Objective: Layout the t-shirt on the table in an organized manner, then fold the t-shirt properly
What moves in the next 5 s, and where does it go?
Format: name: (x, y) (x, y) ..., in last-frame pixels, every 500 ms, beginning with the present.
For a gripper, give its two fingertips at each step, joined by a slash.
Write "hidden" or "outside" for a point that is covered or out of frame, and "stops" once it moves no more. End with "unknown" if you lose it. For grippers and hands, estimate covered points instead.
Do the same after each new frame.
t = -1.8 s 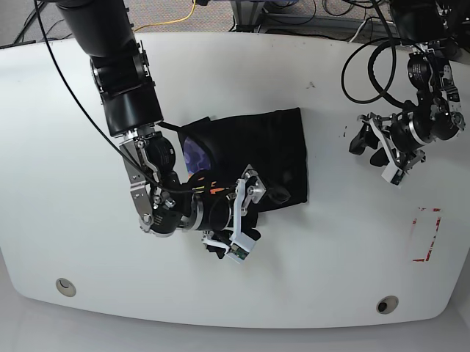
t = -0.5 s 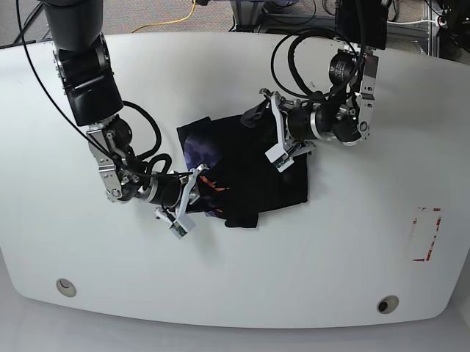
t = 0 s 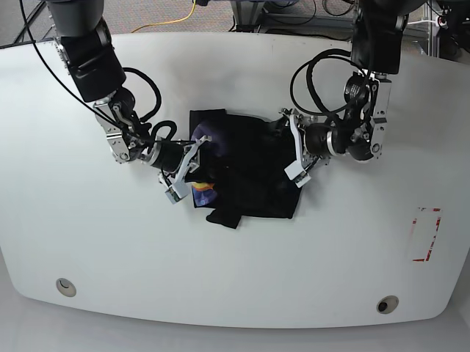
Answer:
black printed t-shirt: (243, 166) (230, 144) (232, 139) (232, 139) (230, 141) (226, 145) (225, 147) (229, 152) (251, 159) (252, 159) (257, 159)
robot's left gripper: (276, 155)/(266, 145) (270, 166)/(261, 153) (259, 175)/(251, 158) (241, 141)/(233, 124) (250, 124)/(243, 108) (251, 124)/(244, 108) (233, 151)/(225, 135) (254, 174)/(243, 162) (290, 187)/(279, 176) (286, 206)/(275, 193) (305, 201)/(293, 189)
robot's right gripper: (224, 173)/(219, 177) (225, 123)/(220, 127) (215, 155)/(210, 162) (222, 172)/(216, 178) (196, 184)/(190, 188) (176, 217)/(169, 221) (178, 184)/(171, 189) (177, 167)/(171, 171) (169, 168)/(163, 171) (185, 186)/(178, 191) (226, 167)/(219, 172)

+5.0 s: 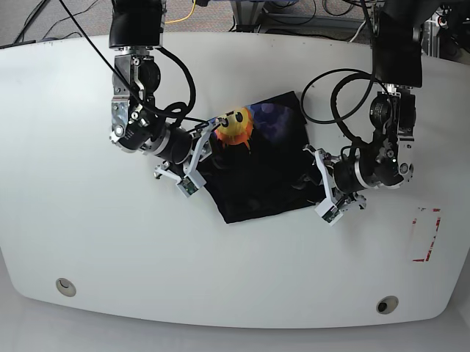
black printed t-shirt: (257, 159) (246, 159) (234, 160) (232, 160) (231, 160) (238, 164) (273, 162) (314, 148) (319, 140) (322, 137) (338, 134)
robot's left gripper: (305, 201)/(293, 189) (308, 191)/(296, 179) (290, 164)/(280, 152) (253, 154)/(243, 140) (216, 152)/(206, 139) (212, 140)/(202, 129) (278, 132)/(269, 122) (314, 111)/(305, 100) (305, 162)/(293, 150) (293, 167)/(279, 162) (328, 155)/(314, 150)
robot's right gripper: (226, 167)/(219, 172) (229, 161)/(223, 164) (204, 166)/(198, 171) (213, 179)/(207, 185) (167, 185)/(160, 190) (130, 185)/(122, 189) (130, 174)/(122, 179) (136, 175)/(128, 180) stops

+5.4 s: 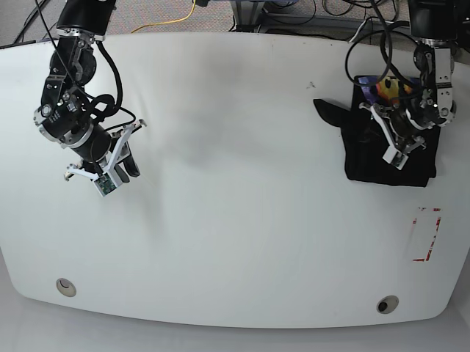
black printed t-shirt: (390, 131) (431, 123) (449, 123) (457, 123) stops
robot's left gripper: (374, 150)/(362, 143) (420, 141)/(408, 135) (439, 148)/(427, 142) (442, 179)/(430, 171) (403, 212)/(387, 207) (358, 190)/(340, 184) (348, 98)/(331, 91) (355, 25)/(338, 17) outside outside outside
robot's right gripper: (136, 176)/(128, 181) (135, 176)/(127, 181) (135, 176)/(127, 181) (135, 178)/(127, 182) (137, 196)/(128, 200) (156, 182)/(147, 186) (149, 93)/(140, 95) (155, 20)/(147, 22) outside outside outside

